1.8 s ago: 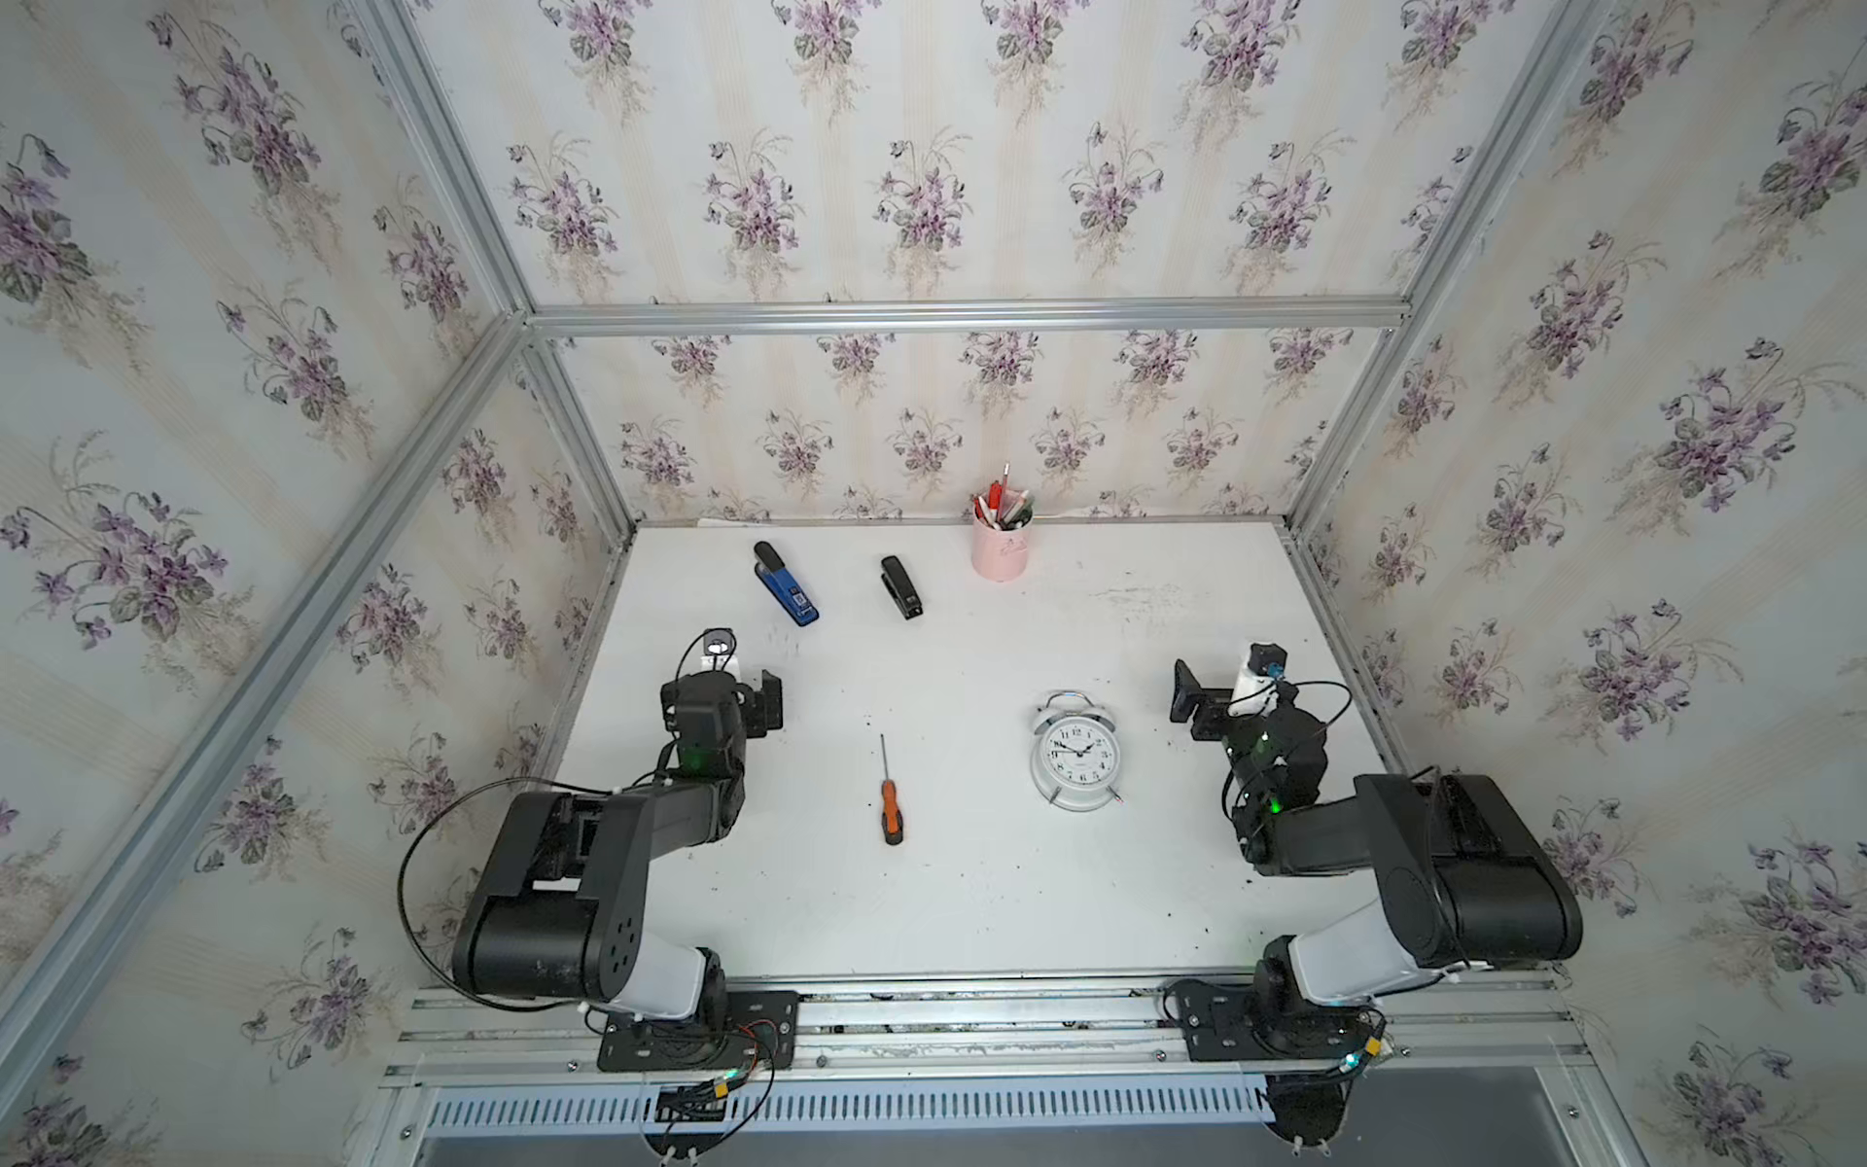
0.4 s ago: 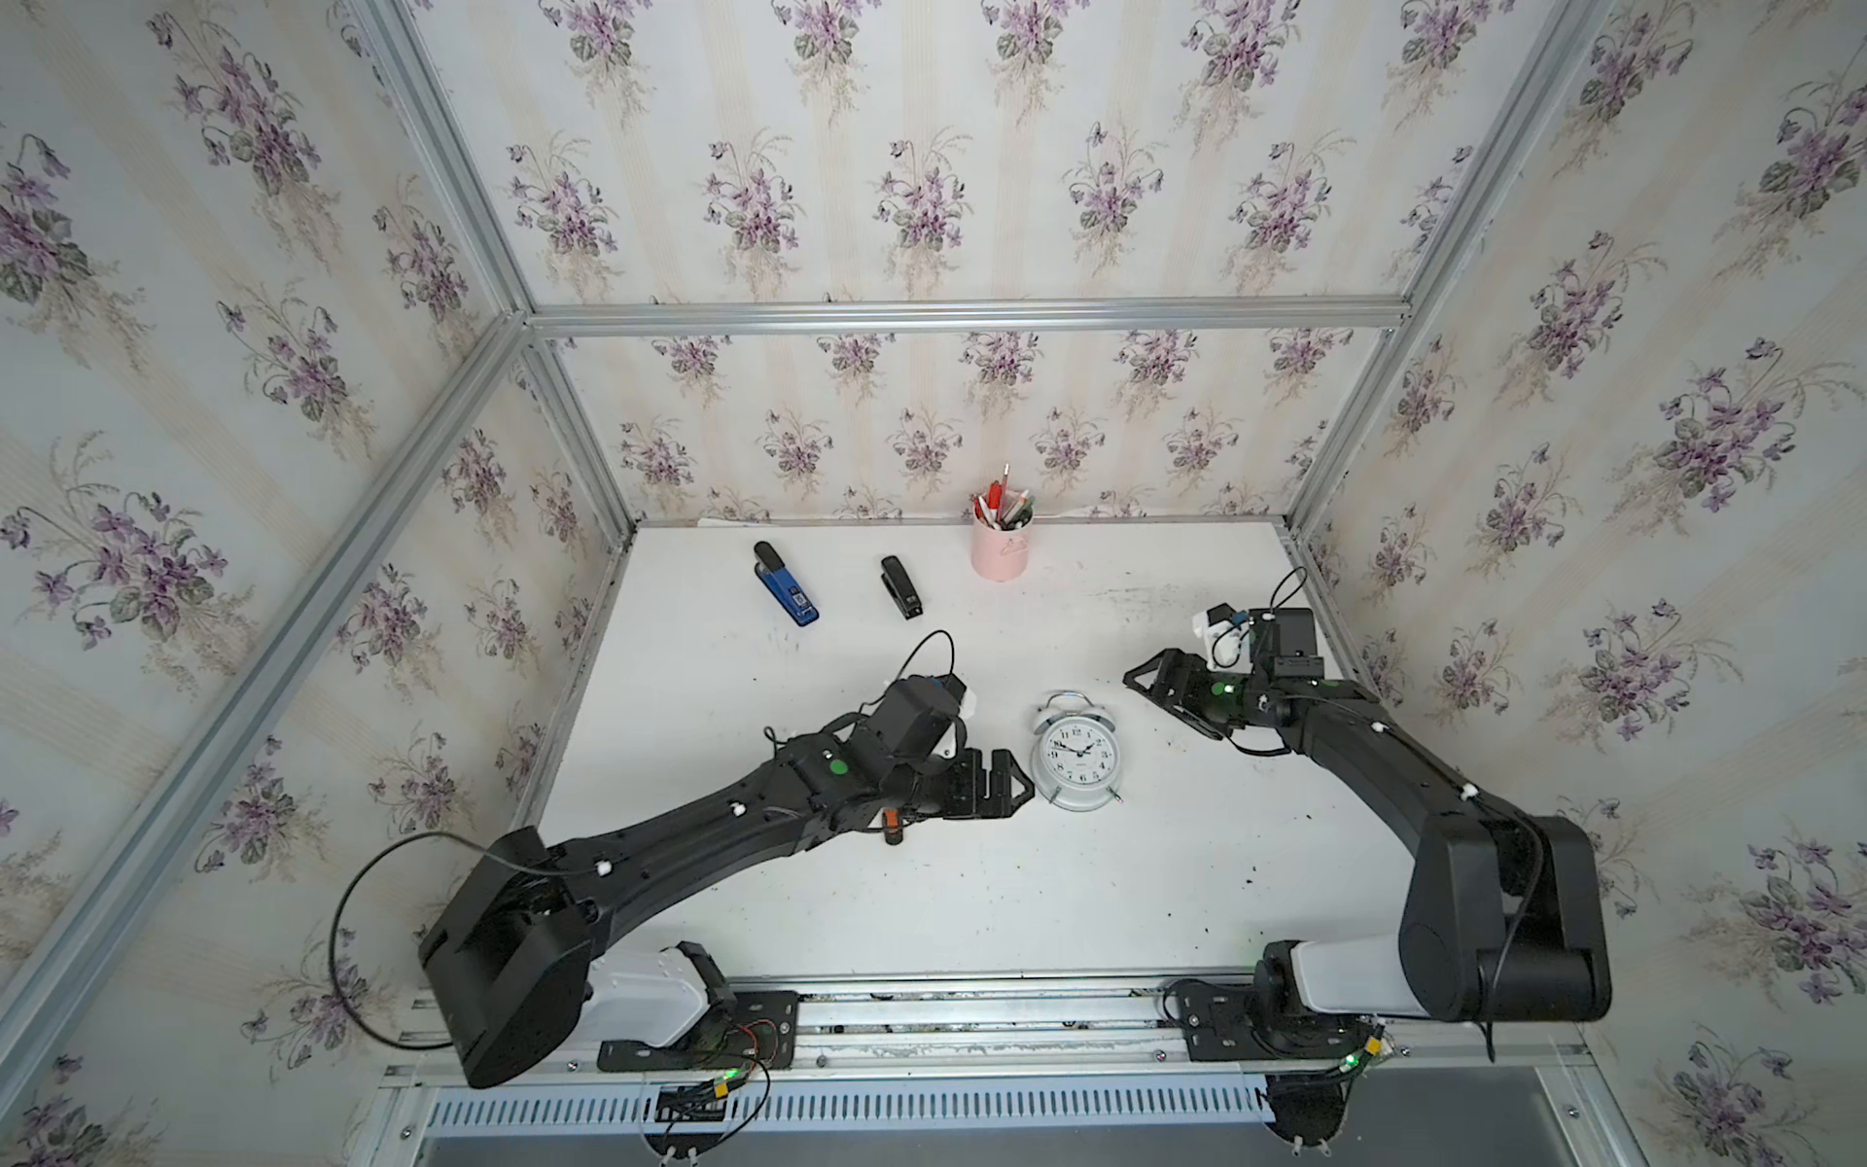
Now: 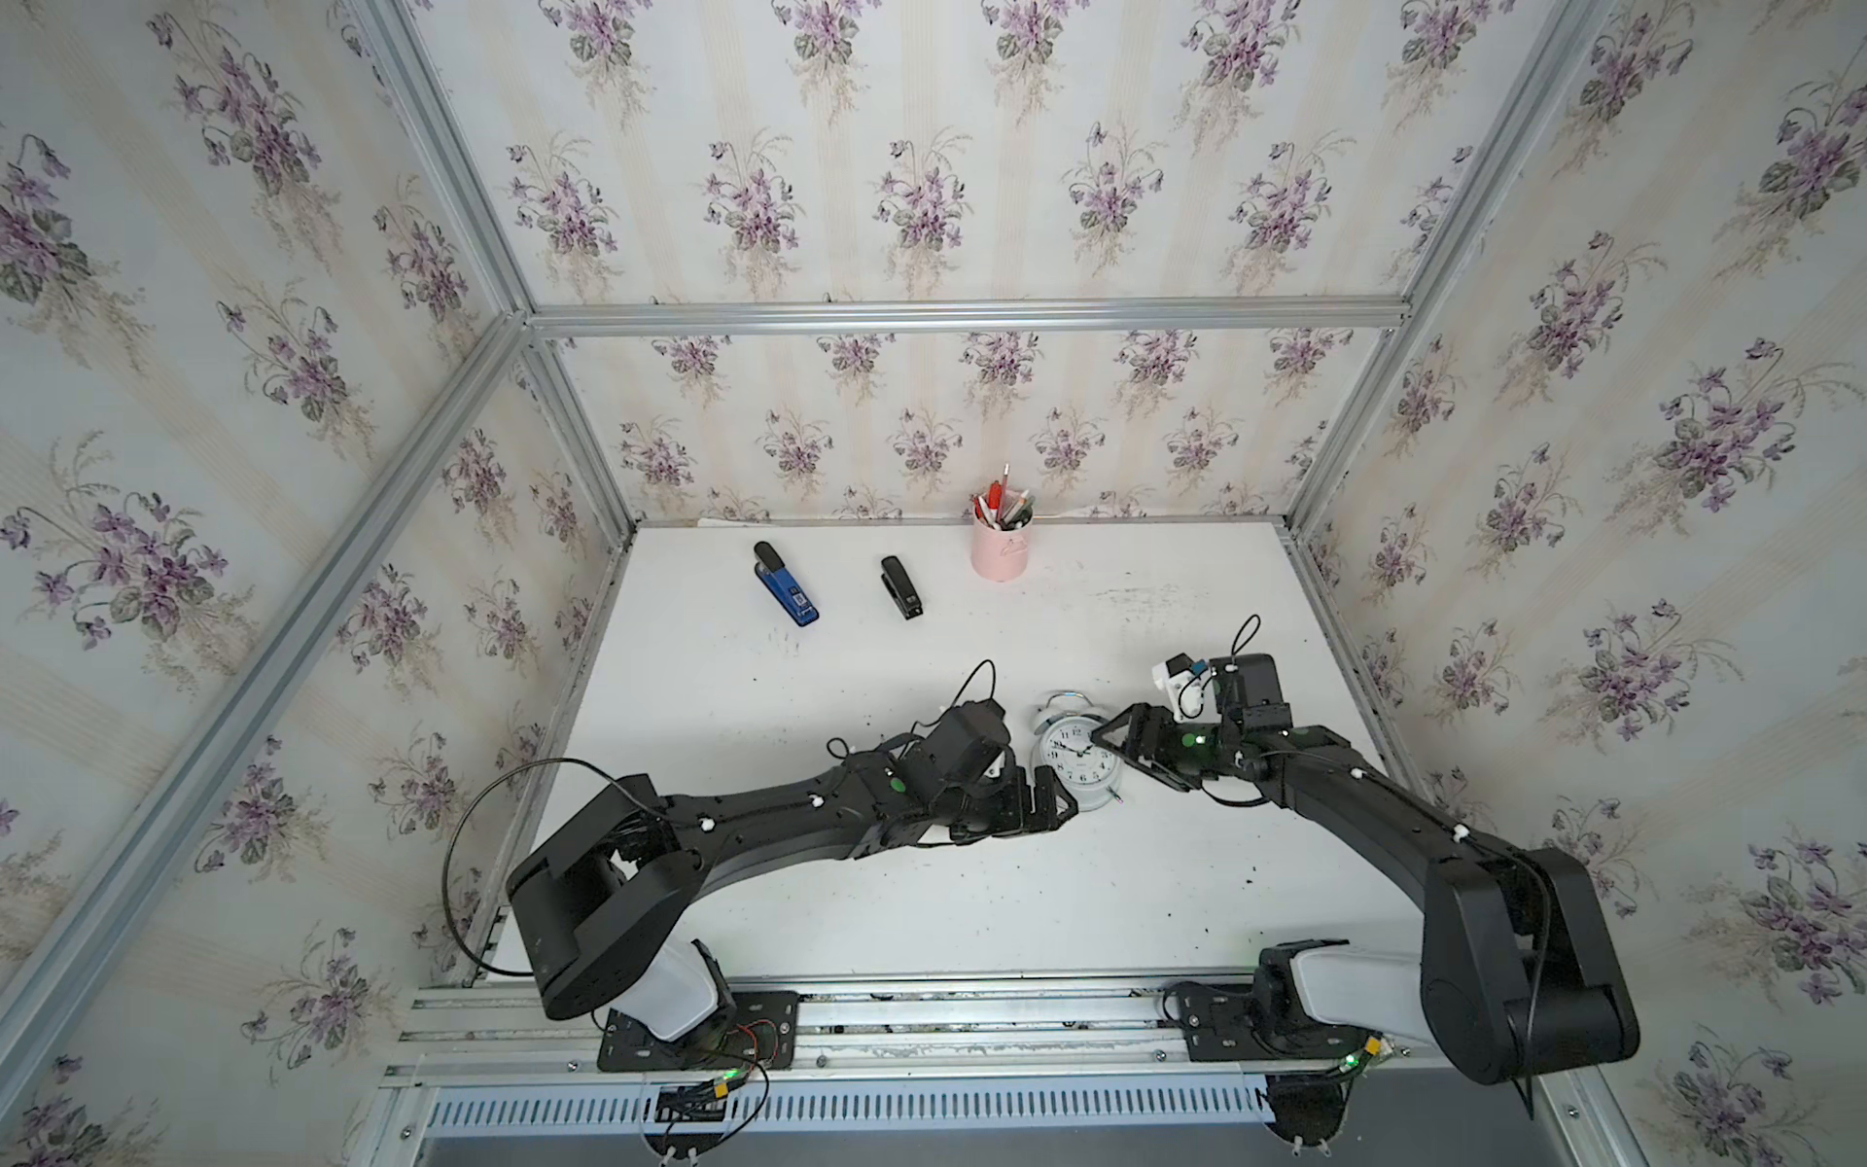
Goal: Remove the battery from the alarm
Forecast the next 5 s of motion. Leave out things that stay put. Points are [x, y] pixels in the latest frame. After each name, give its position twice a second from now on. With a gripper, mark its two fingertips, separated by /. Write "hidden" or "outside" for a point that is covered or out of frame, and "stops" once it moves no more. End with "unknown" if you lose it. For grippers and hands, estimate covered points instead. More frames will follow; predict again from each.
white twin-bell alarm clock: [1077, 750] [1063, 750] [1058, 752] [1057, 754] [1056, 756] [1056, 756] [1054, 756] [1062, 736] [1087, 712] [1051, 724] [1029, 763]
robot's left gripper: [1010, 818]/[1074, 806] [944, 789]/[1007, 769] [931, 786]/[995, 770] [930, 793]/[995, 780] [929, 795]/[995, 783] [924, 798]/[991, 787] [924, 799]/[990, 789] [923, 799]/[990, 791] [862, 757]/[930, 744] [820, 784]/[889, 770] [794, 811]/[864, 794]
robot's right gripper: [1094, 737]/[1125, 758] [1022, 774]/[1050, 794] [1066, 643]/[1100, 655] [1056, 700]/[1082, 705] [1067, 713]/[1079, 716] [1076, 711]/[1084, 713] [1077, 712]/[1096, 718] [1077, 709]/[1079, 710] [1098, 651]/[1102, 651] [1044, 673]/[1047, 671] [972, 729]/[975, 728]

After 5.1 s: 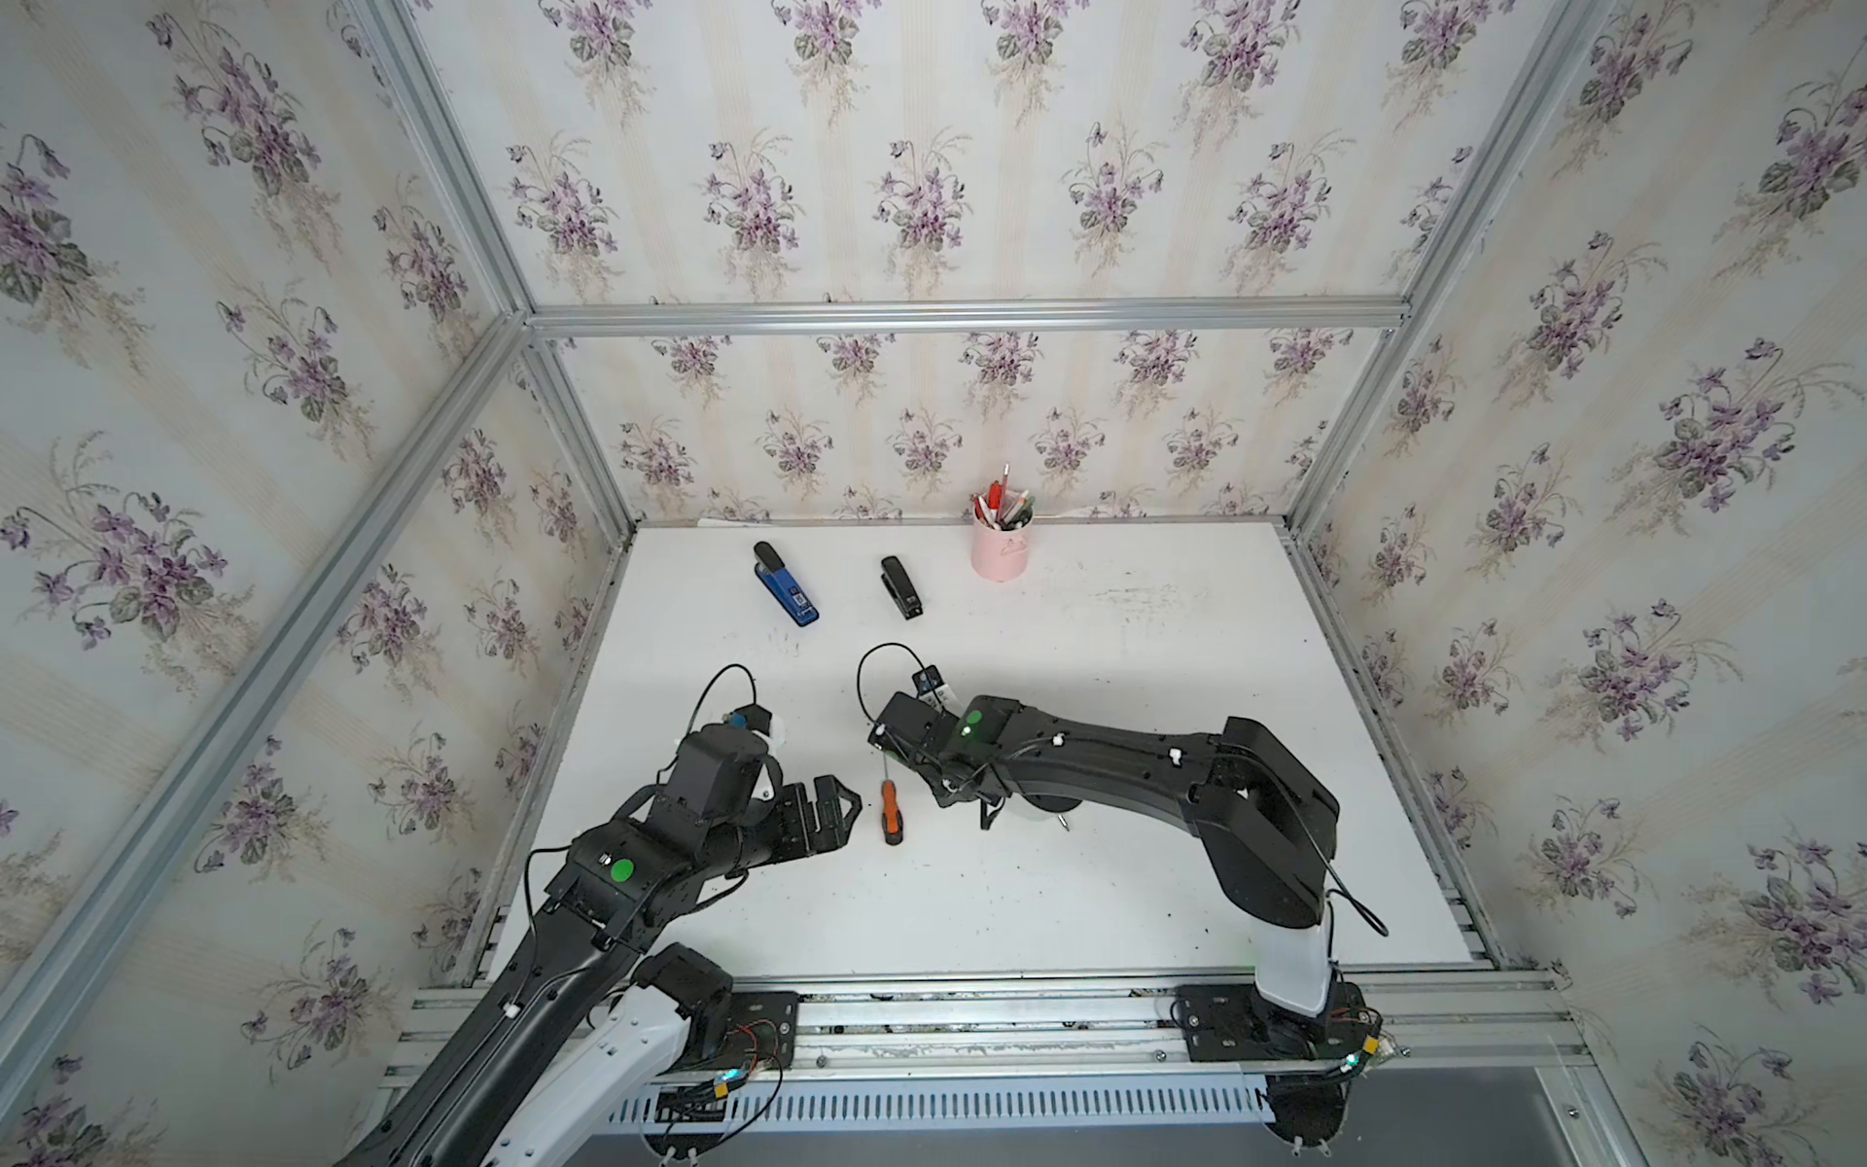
robot's left gripper: [788, 819]/[858, 802] [776, 830]/[848, 811] [861, 789]/[925, 785] [974, 761]/[1037, 776] [983, 786]/[1049, 802] [978, 760]/[1049, 776] [973, 776]/[1044, 795] [956, 789]/[1024, 800] [958, 788]/[1024, 789] stops
robot's right gripper: [968, 758]/[972, 756] [908, 804]/[946, 792] [1001, 689]/[1048, 702] [1059, 749]/[1094, 770] [1064, 777]/[1093, 793] [1070, 774]/[1092, 786] [1072, 765]/[1092, 774] [1062, 754]/[1094, 765] [1058, 750]/[1092, 762] [1050, 779]/[1083, 787] [1049, 779]/[1082, 788]

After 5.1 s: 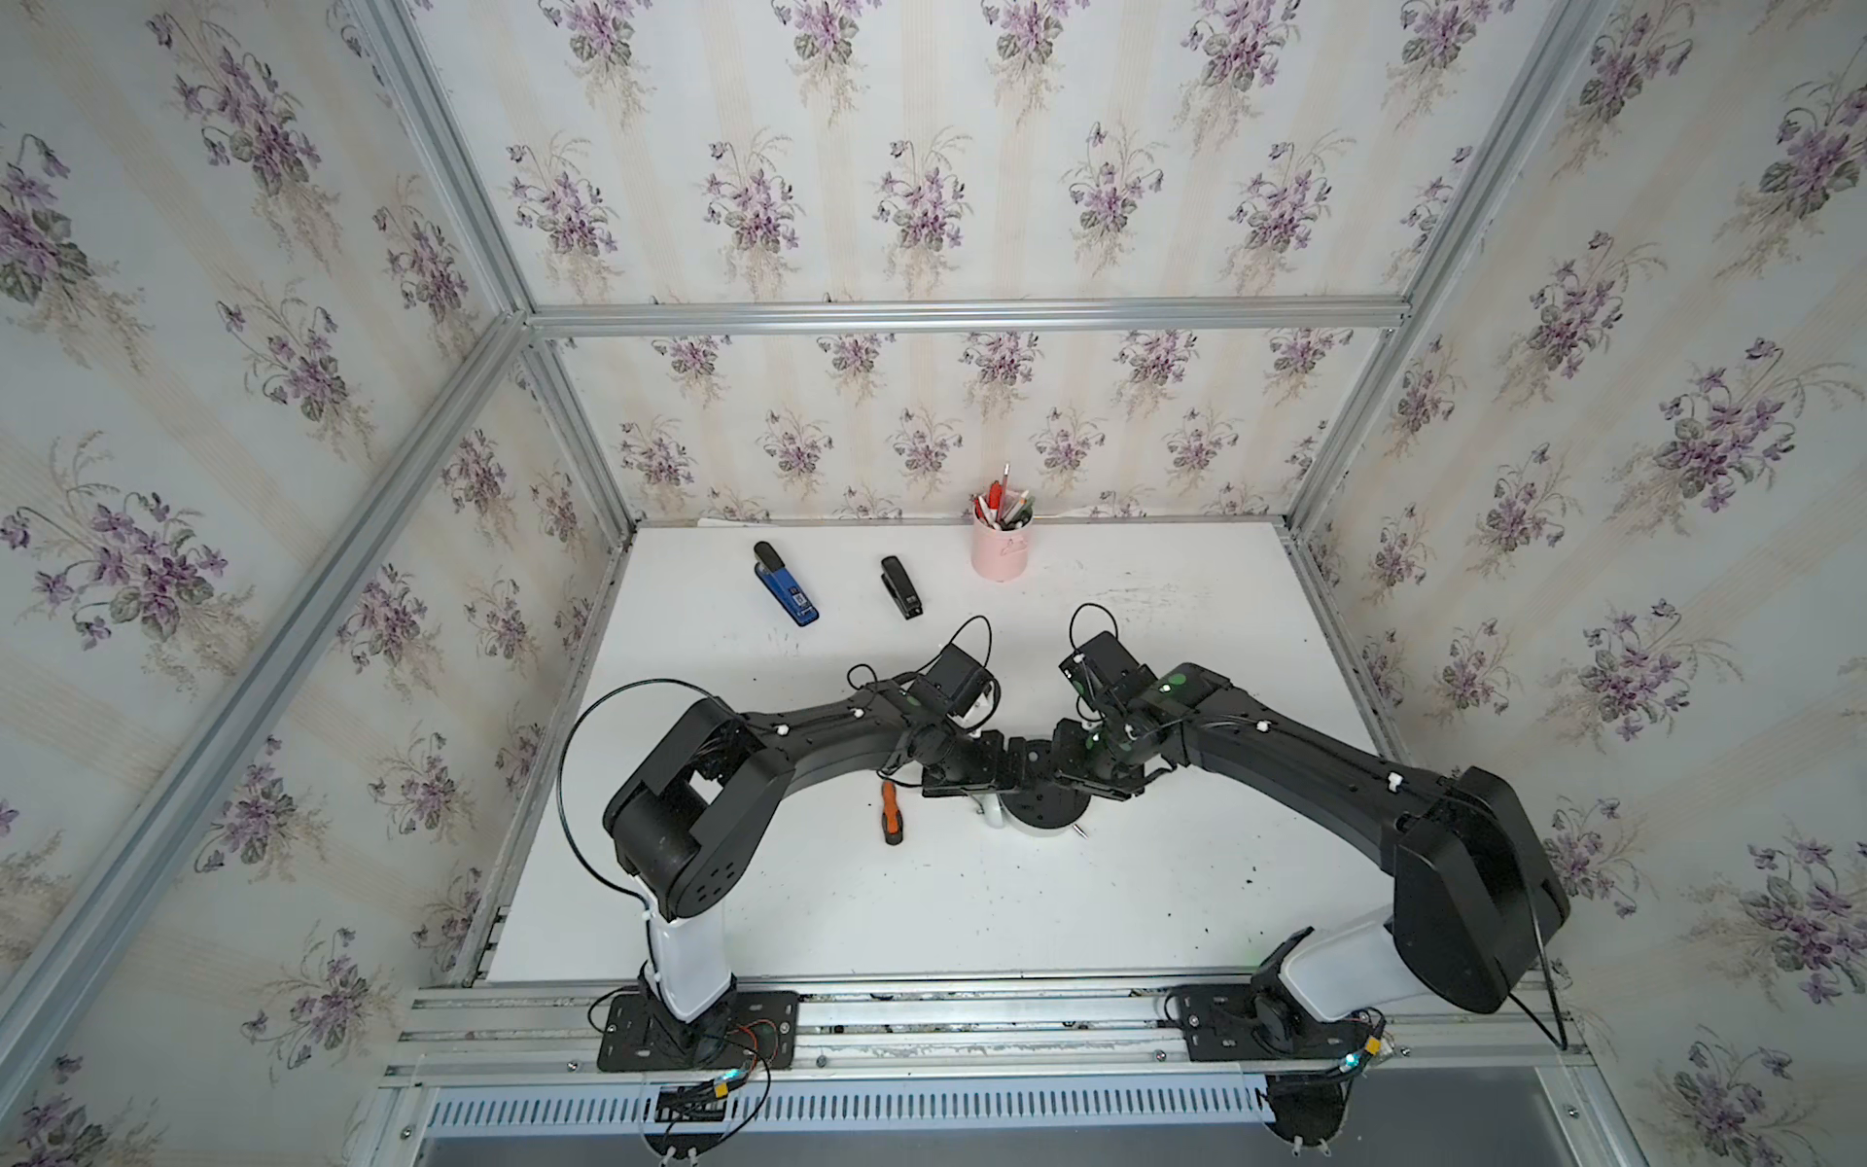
robot's right gripper: [1047, 777]/[1080, 786] [1058, 785]/[1092, 793] [1050, 779]/[1084, 786] [1052, 786]/[1087, 790] [1057, 792]/[1087, 795] [1064, 791]/[1081, 794] [1071, 791]/[1076, 792] [1070, 789]/[1072, 789] [1039, 770]/[1041, 771] [1041, 777]/[1068, 783] [1057, 787]/[1072, 789]

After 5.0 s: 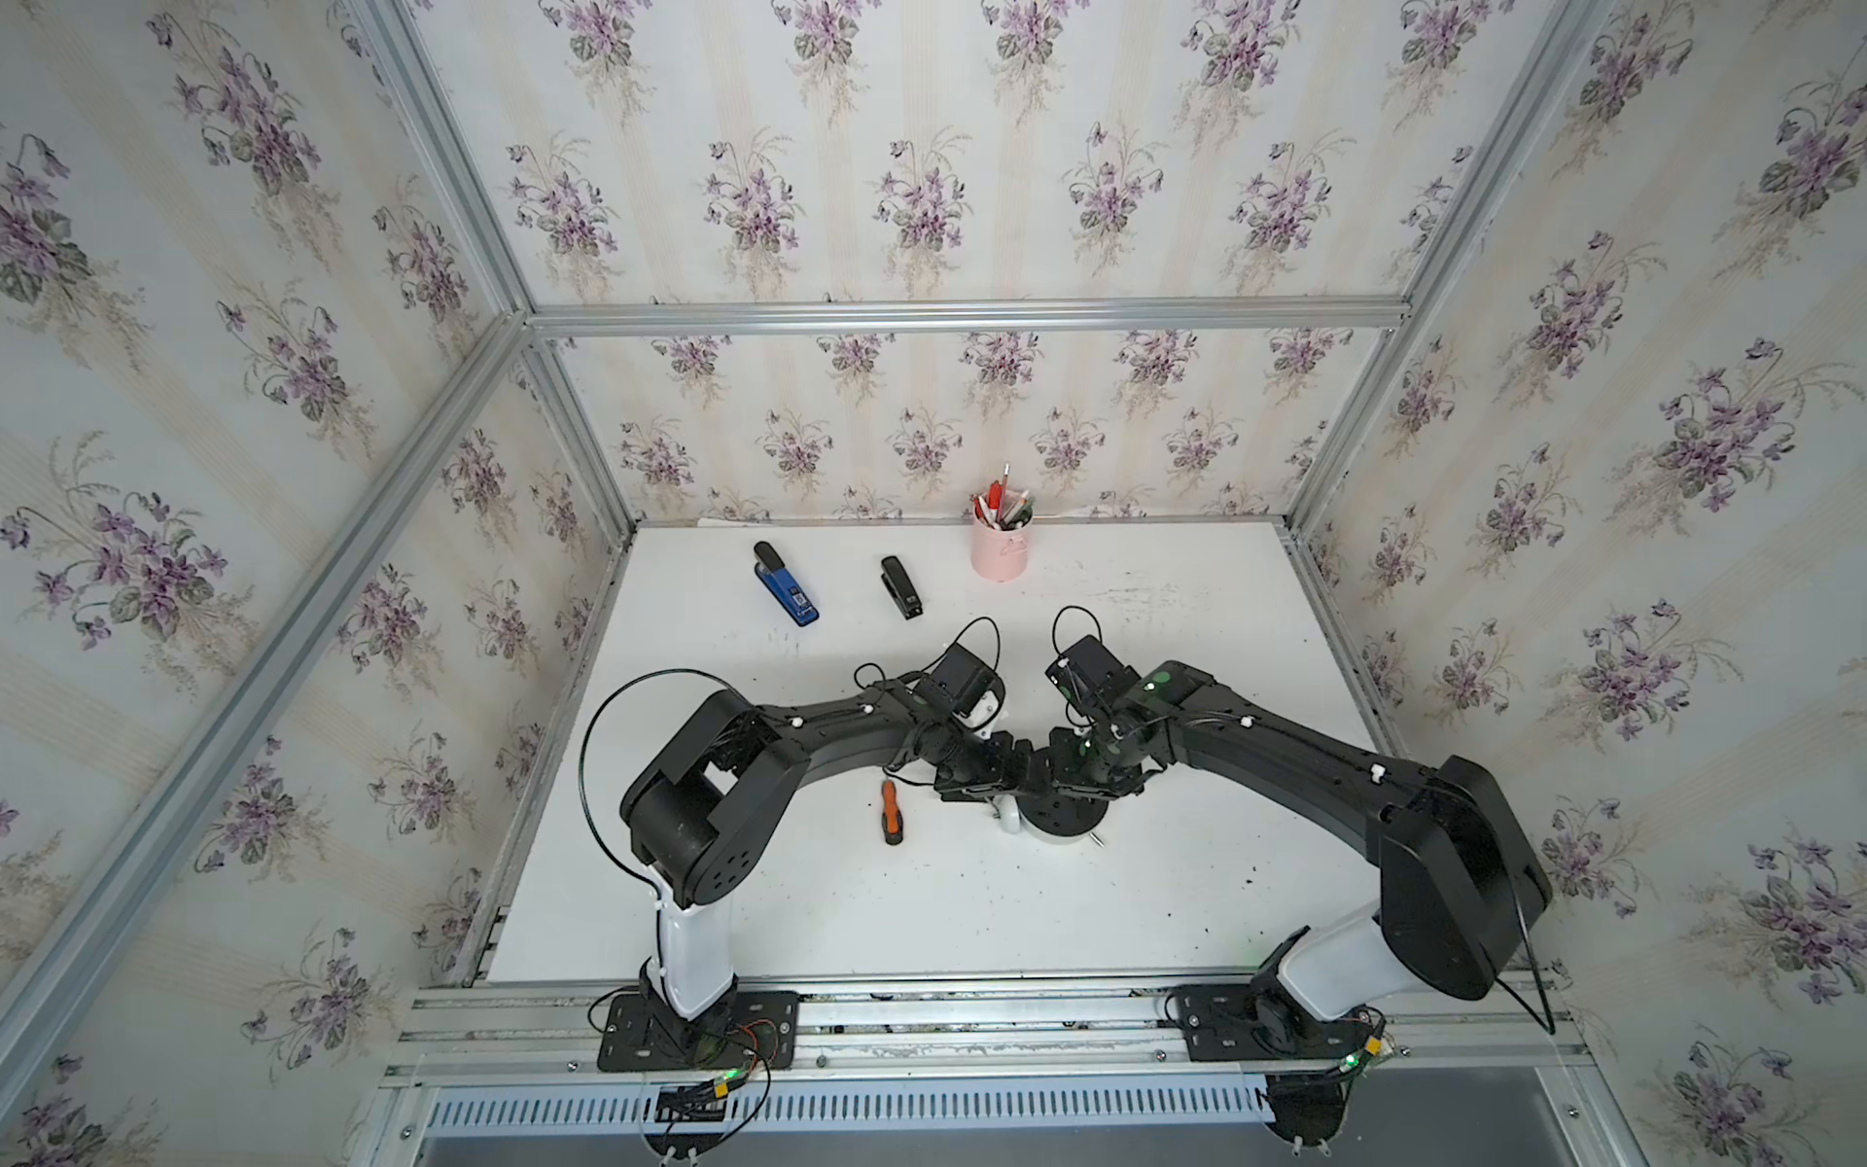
white twin-bell alarm clock: [1053, 796] [1056, 796] [1056, 796] [1056, 796] [1056, 796] [1056, 796] [1055, 796] [1053, 796] [1053, 796] [1038, 805] [1000, 818]
small black battery cover: [1085, 794] [1088, 794] [1088, 794] [1096, 783] [1147, 717] [1133, 728] [1140, 724] [1147, 726] hidden hidden hidden
robot's left gripper: [993, 797]/[1042, 792] [994, 798]/[1043, 792] [995, 798]/[1044, 792] [995, 798]/[1044, 792] [995, 798]/[1044, 792] [995, 798]/[1043, 792] [994, 798]/[1043, 793] [981, 797]/[1041, 793] [916, 775]/[980, 769] [909, 882]/[949, 875] [913, 870]/[956, 863]
robot's right gripper: [1057, 787]/[1072, 789] [1065, 789]/[1082, 789] [1067, 789]/[1078, 789] [1068, 776]/[1070, 776] [1143, 697]/[1145, 698] [1127, 729]/[1128, 731] [1139, 709]/[1150, 724] [1139, 688]/[1163, 715] [1103, 754]/[1129, 771] [1089, 769]/[1095, 774] [1038, 852]/[1044, 855]

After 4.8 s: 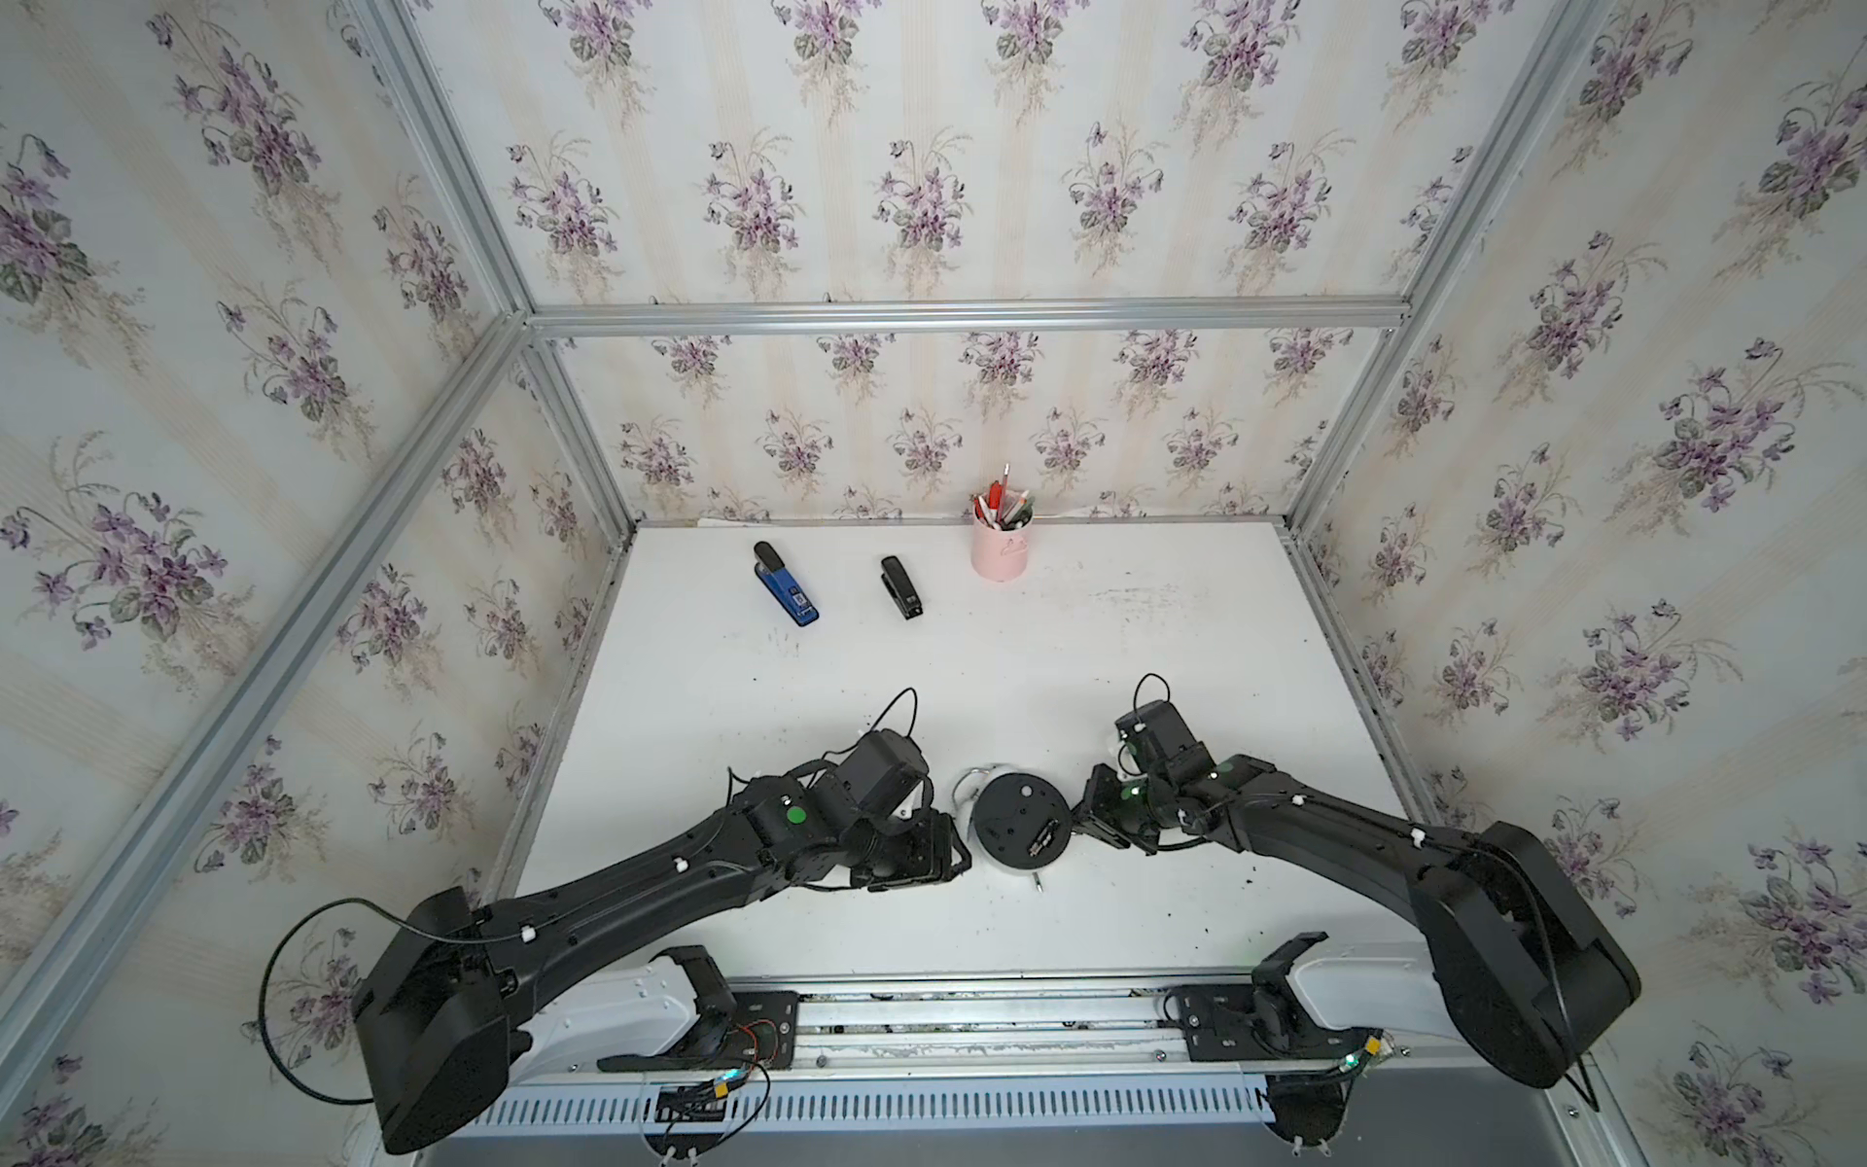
white twin-bell alarm clock: [1015, 817] [978, 819] [963, 820] stops
orange-handled screwdriver: hidden [890, 796] [890, 796] [890, 796] [881, 798] [888, 778] [930, 780] [966, 800] [974, 802] stops
robot's left gripper: [928, 869]/[969, 862] [866, 854]/[917, 842] [835, 808]/[897, 808] [853, 808]/[904, 809] [870, 815]/[896, 816] [879, 815]/[887, 815] [934, 804]/[944, 807] [965, 810]/[974, 812] stops
robot's right gripper: [1067, 821]/[1073, 825] [1013, 842]/[1024, 850] [1053, 773]/[1069, 783] [1052, 770]/[1068, 778] [1051, 768]/[1067, 776] [1047, 755]/[1062, 762] [1030, 669]/[1049, 687] [996, 711]/[1011, 726] [989, 714]/[1001, 726] [970, 730]/[978, 736] [974, 744]/[976, 746]

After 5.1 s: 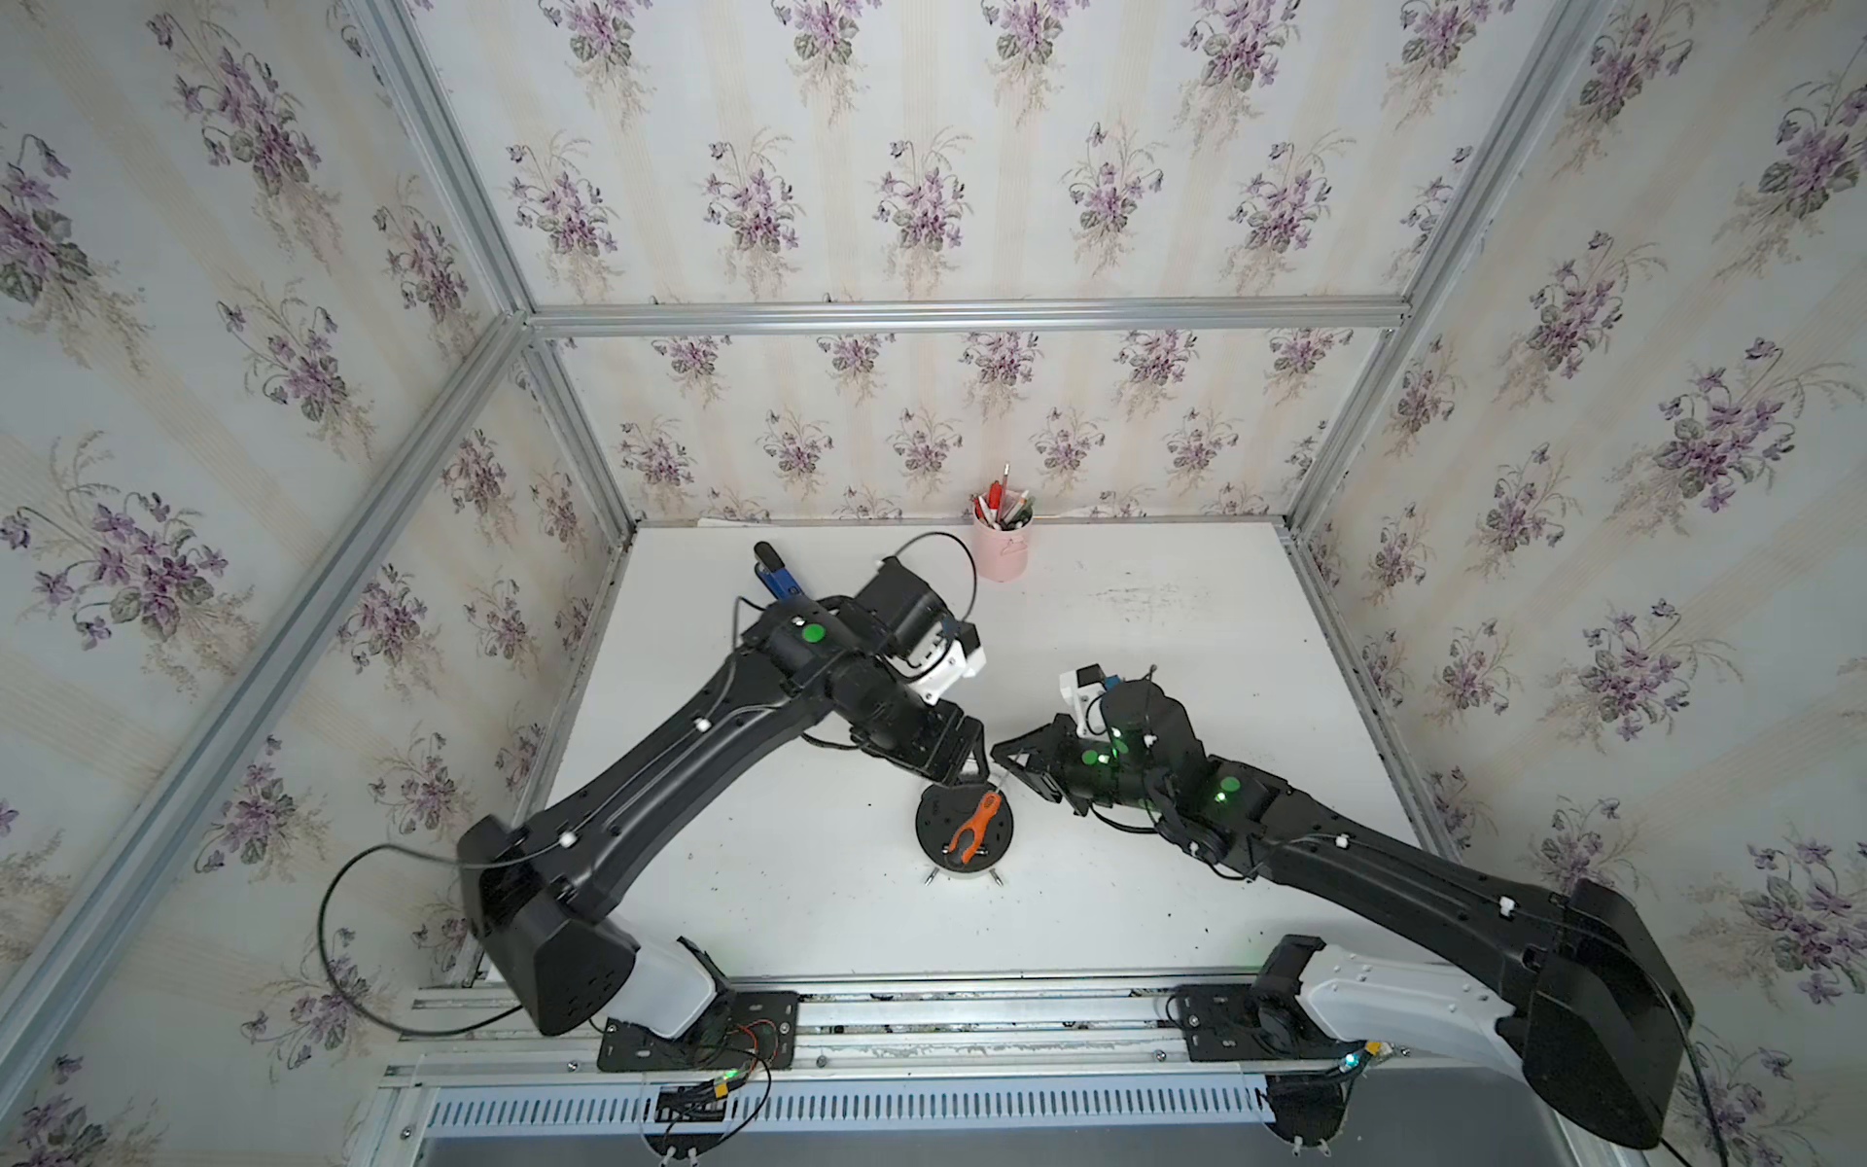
orange-handled screwdriver: [980, 817] [995, 750] [1001, 716] [1001, 718] [992, 722] [946, 764] [915, 802] [897, 819] hidden hidden hidden
robot's left gripper: [930, 754]/[984, 774] [920, 728]/[982, 755] [959, 699]/[1016, 730] [984, 711]/[1025, 736] [997, 719]/[1009, 725] [964, 741]/[976, 750] [911, 800]/[923, 811] [901, 810]/[913, 823] [906, 823]/[916, 837] stops
robot's right gripper: [994, 750]/[996, 752] [1045, 695]/[1044, 697] [1029, 692]/[1028, 694] [1032, 694]/[1031, 696] [1024, 698]/[1023, 700] [1073, 643]/[1052, 697] [1078, 677]/[1087, 727] [1014, 741]/[1045, 775] [981, 777]/[1019, 796] [981, 803]/[1023, 813] [997, 829]/[1026, 833]

